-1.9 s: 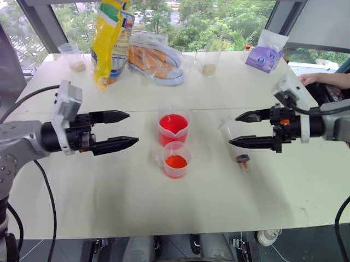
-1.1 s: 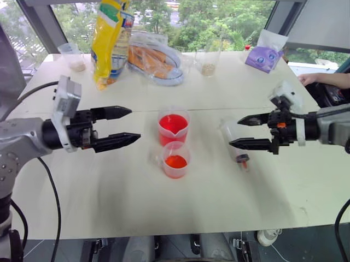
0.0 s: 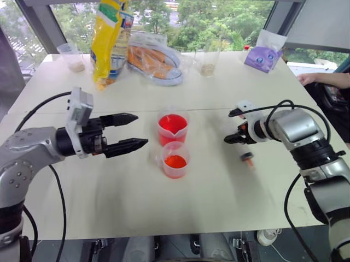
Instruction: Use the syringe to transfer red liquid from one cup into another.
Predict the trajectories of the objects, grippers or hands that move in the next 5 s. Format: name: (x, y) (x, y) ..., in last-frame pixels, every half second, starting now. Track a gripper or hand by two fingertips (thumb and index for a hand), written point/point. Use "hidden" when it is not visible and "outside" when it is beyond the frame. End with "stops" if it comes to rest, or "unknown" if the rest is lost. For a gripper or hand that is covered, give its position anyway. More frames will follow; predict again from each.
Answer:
clear plastic syringe: (237, 141) (223, 109) (194, 87) (176, 92) (172, 102) (171, 104) (172, 103) (173, 102) (173, 100) stops
left gripper: (138, 117)/(148, 140) (136, 110)/(145, 134) (136, 102)/(145, 126) (142, 85)/(153, 108) (157, 71)/(168, 89) (165, 71)/(173, 82) (166, 70)/(173, 78) (168, 69)/(173, 74) (167, 66)/(172, 70) (162, 58)/(171, 69) (150, 59)/(164, 79)
right gripper: (224, 140)/(230, 137) (209, 106)/(217, 103) (182, 81)/(197, 78) (164, 88)/(182, 83) (161, 101)/(178, 94) (159, 104)/(176, 95) (161, 103)/(177, 95) (162, 103)/(178, 95) (162, 103)/(178, 95) (160, 104)/(176, 95) (160, 105)/(177, 96)

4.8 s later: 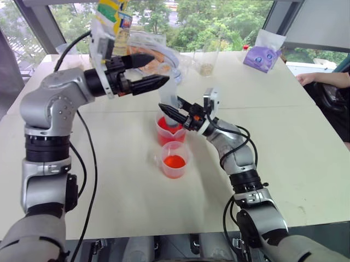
clear plastic syringe: (168, 97) (174, 100) (179, 103) (176, 115) (175, 115) (175, 117) (173, 118) (174, 114) (180, 106) (200, 99) (230, 115)
left gripper: (155, 57)/(170, 77) (144, 61)/(156, 81) (133, 65)/(143, 85) (150, 73)/(153, 95) (168, 74)/(174, 92) (170, 78)/(176, 85) (167, 80)/(173, 87) (166, 80)/(171, 91) (157, 80)/(163, 97) (142, 90)/(149, 110) (146, 108)/(154, 130)
right gripper: (158, 104)/(175, 95) (162, 107)/(180, 97) (166, 111)/(185, 98) (164, 125)/(182, 111) (163, 126)/(181, 112) (162, 127)/(181, 113) (161, 125)/(178, 111) (161, 117)/(179, 105) (167, 106)/(186, 97) (188, 96)/(203, 91) (219, 108)/(227, 105)
human hand: (302, 86)/(296, 80) (312, 80)/(306, 77) (322, 74)/(316, 73) outside outside outside outside outside outside outside outside

